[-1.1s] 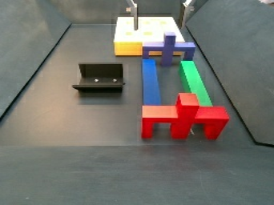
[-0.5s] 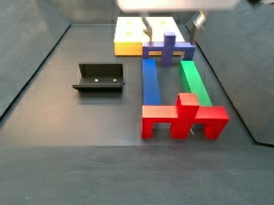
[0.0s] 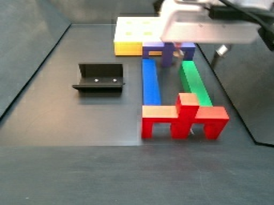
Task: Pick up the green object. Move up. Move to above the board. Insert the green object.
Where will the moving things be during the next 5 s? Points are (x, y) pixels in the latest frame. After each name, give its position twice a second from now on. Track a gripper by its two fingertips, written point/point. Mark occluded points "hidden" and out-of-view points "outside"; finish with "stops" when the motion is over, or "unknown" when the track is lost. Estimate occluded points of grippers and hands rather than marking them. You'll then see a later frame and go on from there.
green bar: (194, 86) (194, 86) (195, 86) (196, 86) (198, 86) (201, 86) (217, 63) (242, 25) hidden hidden hidden
gripper: (178, 66)/(210, 66) (182, 80)/(214, 81) (180, 87)/(211, 89) (189, 89)/(203, 89) (189, 88)/(203, 89) (192, 88)/(206, 88) (197, 74)/(211, 74) (212, 28)/(230, 29) outside outside outside

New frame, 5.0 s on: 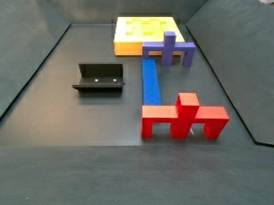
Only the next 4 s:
green bar: hidden hidden hidden hidden (162, 8) (161, 15) (160, 23) (159, 24) (158, 25)
gripper: outside outside outside outside (155, 6)/(166, 6) (155, 14)/(165, 14) (153, 21)/(163, 21) (153, 23)/(163, 23) (151, 25)/(161, 25)

